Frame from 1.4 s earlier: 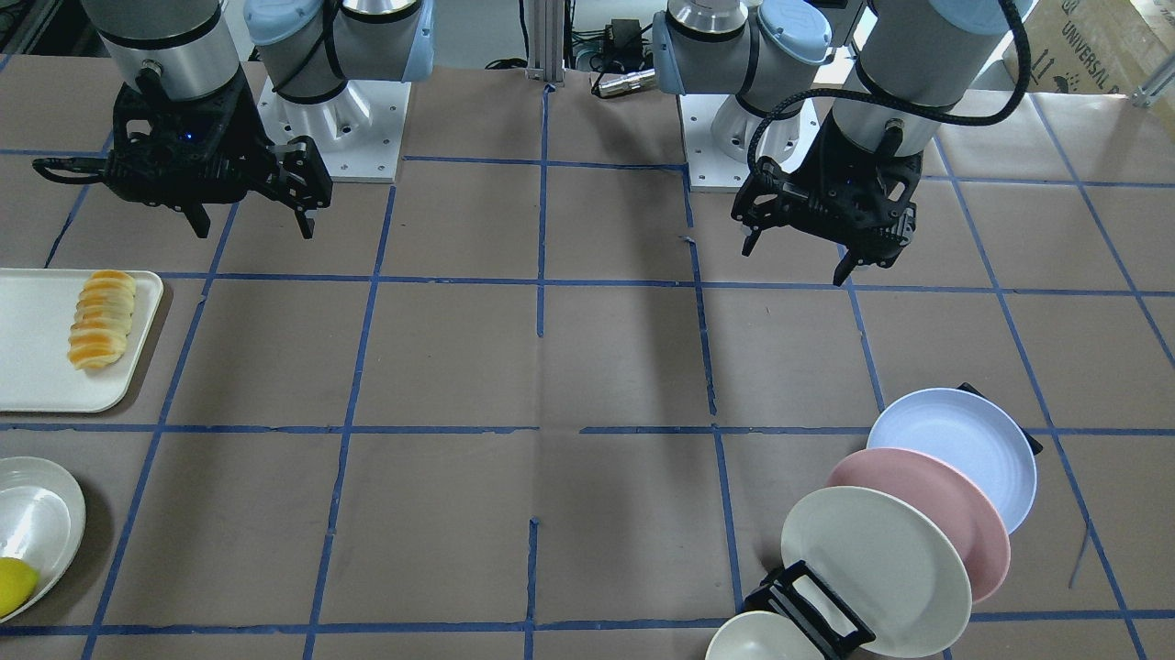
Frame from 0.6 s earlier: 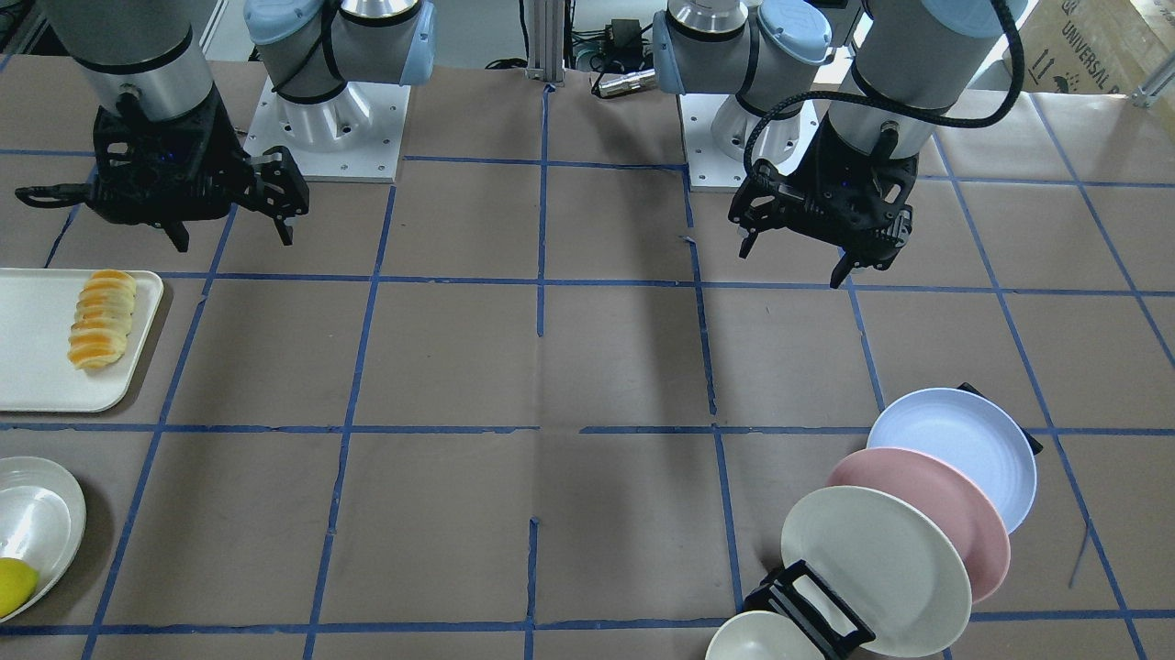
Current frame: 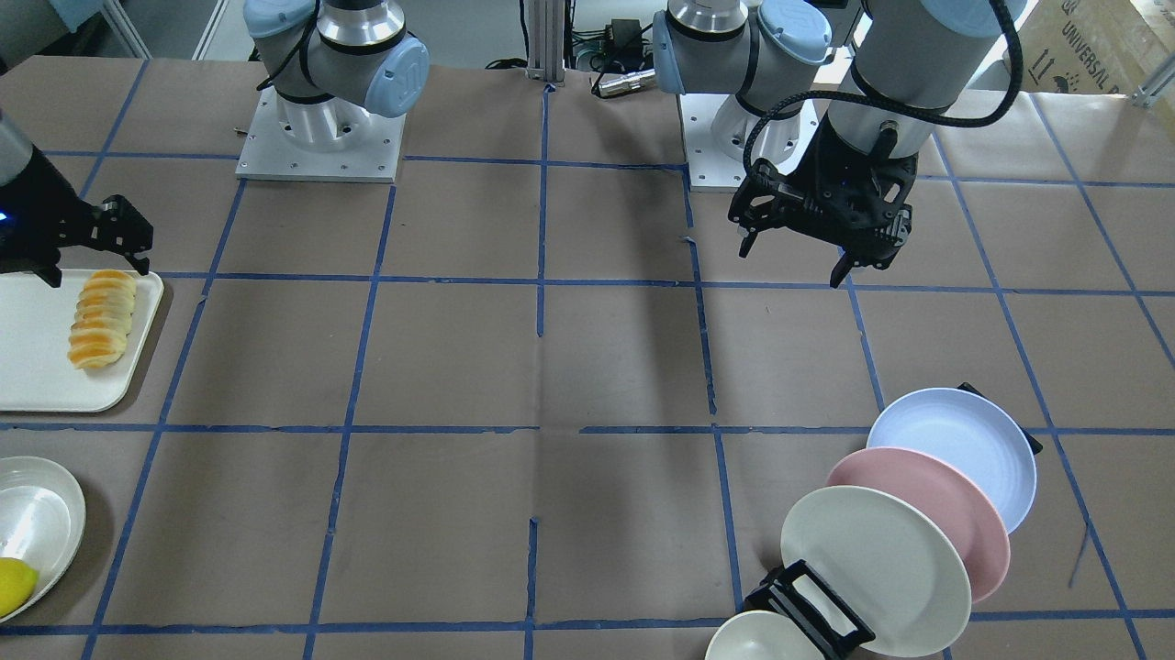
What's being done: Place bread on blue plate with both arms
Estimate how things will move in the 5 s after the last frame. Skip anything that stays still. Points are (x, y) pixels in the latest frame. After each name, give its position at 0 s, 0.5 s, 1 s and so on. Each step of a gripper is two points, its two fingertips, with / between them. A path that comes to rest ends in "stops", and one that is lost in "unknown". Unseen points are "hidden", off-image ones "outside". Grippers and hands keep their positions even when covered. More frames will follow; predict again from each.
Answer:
ridged golden bread: (103, 319) (103, 319) (103, 319) (103, 319) (103, 319) (100, 318) (84, 298) (74, 264) (83, 231) (98, 211) (131, 208)
robot's left gripper: (827, 281)/(746, 253) (827, 281)/(746, 253) (827, 282)/(745, 254) (827, 283)/(745, 255) (826, 282)/(745, 254) (829, 282)/(747, 254) (846, 318)/(763, 292) (965, 365)/(885, 343) (1047, 424)/(972, 400) (1071, 517)/(999, 488) (1048, 538)/(982, 509)
robot's right gripper: (147, 270)/(65, 281) (110, 284)/(42, 294) (120, 302)/(59, 310) (132, 308)/(73, 315) (131, 317)/(73, 323) (117, 322)/(93, 324) (97, 308)/(85, 308) (72, 268)/(63, 269) (74, 229)/(64, 229) (119, 217)/(108, 217) (147, 219)/(135, 219)

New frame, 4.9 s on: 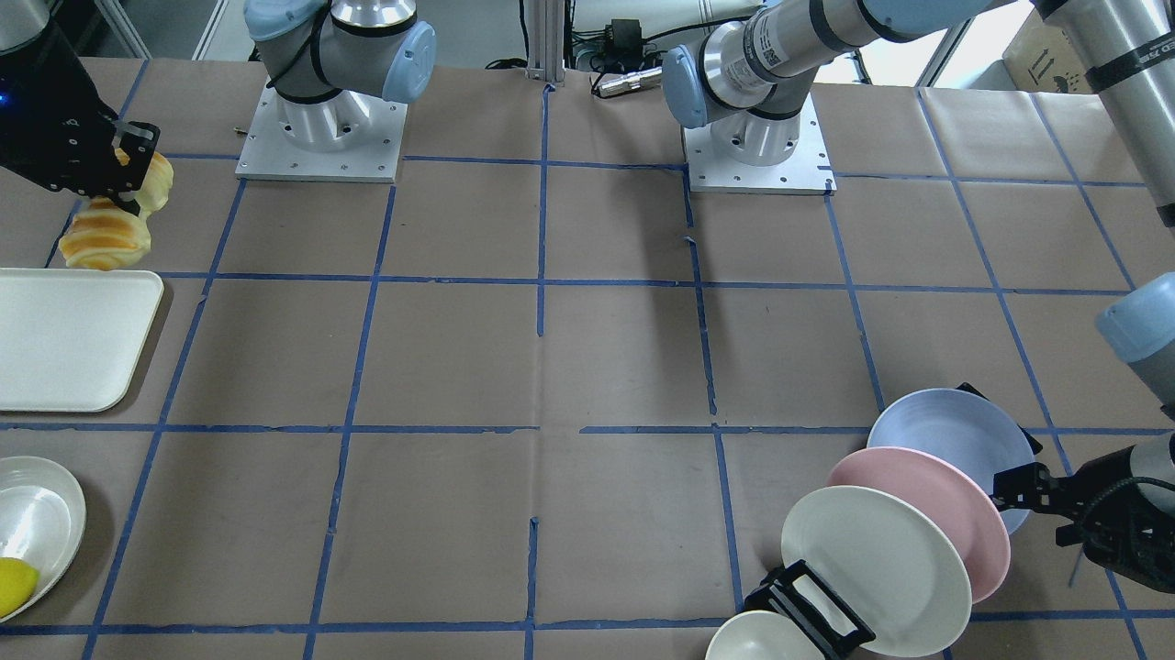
ridged golden bread: (116, 209) (169, 206) (222, 203) (267, 201) (262, 206) (257, 212) (259, 226) (277, 261) (306, 294) (362, 321) (418, 349)
blue plate: (953, 460) (955, 462) (957, 464) (947, 459) (868, 411) (789, 364) (694, 332) (559, 341) (464, 348) (470, 352) (476, 357)
robot's left gripper: (1055, 538)/(988, 508) (1044, 531)/(983, 505) (1022, 518)/(998, 508) (1039, 496)/(1035, 495) (1049, 391)/(1045, 389) (941, 339)/(937, 338) (760, 338)/(757, 338) (602, 349)/(599, 350) (541, 337)/(532, 339) (608, 364)/(561, 359) (762, 404)/(688, 394)
robot's right gripper: (133, 218)/(121, 218) (217, 221)/(204, 221) (260, 209)/(248, 210) (279, 202)/(268, 203) (273, 205)/(261, 206) (266, 218)/(253, 218) (266, 221)/(254, 221) (282, 249)/(271, 249) (303, 291)/(292, 292) (351, 326)/(340, 326) (430, 354)/(420, 355)

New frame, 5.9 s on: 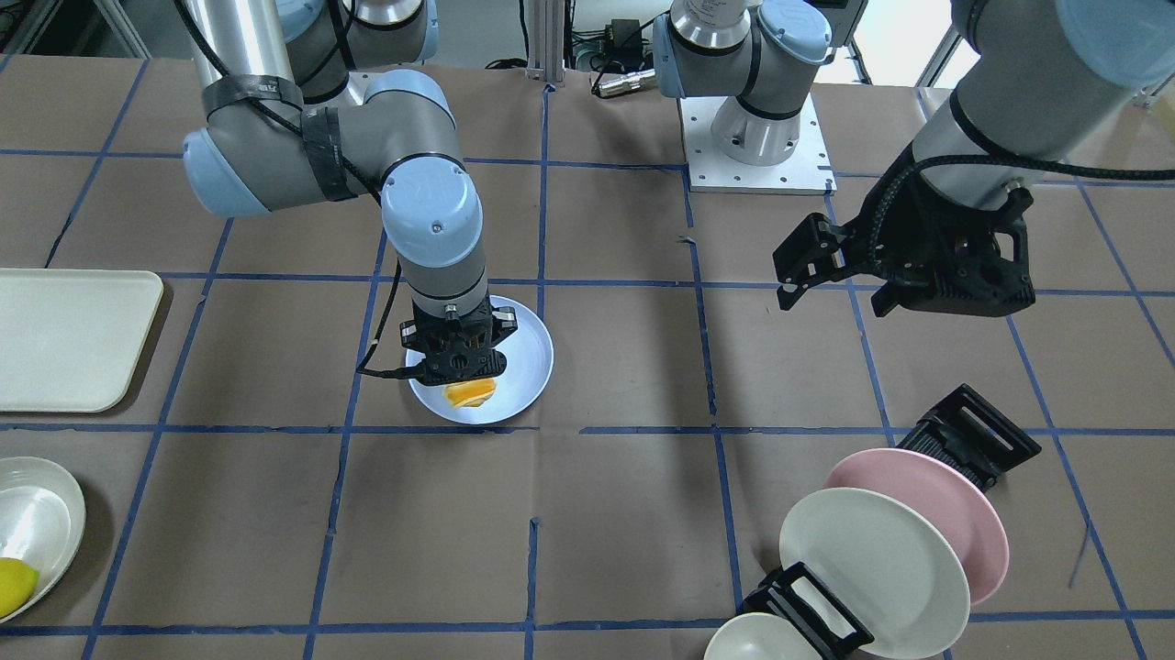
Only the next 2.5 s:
robot's left gripper: (869, 310)/(784, 304) (864, 272)/(779, 264) (852, 246)/(768, 239) (862, 237)/(779, 232) (878, 244)/(793, 243) (877, 236)/(793, 236)
robot's right gripper: (470, 353)/(461, 354) (478, 351)/(455, 355) (500, 346)/(433, 356) (460, 363)/(384, 373) (392, 307)/(306, 314) (364, 218)/(275, 222)

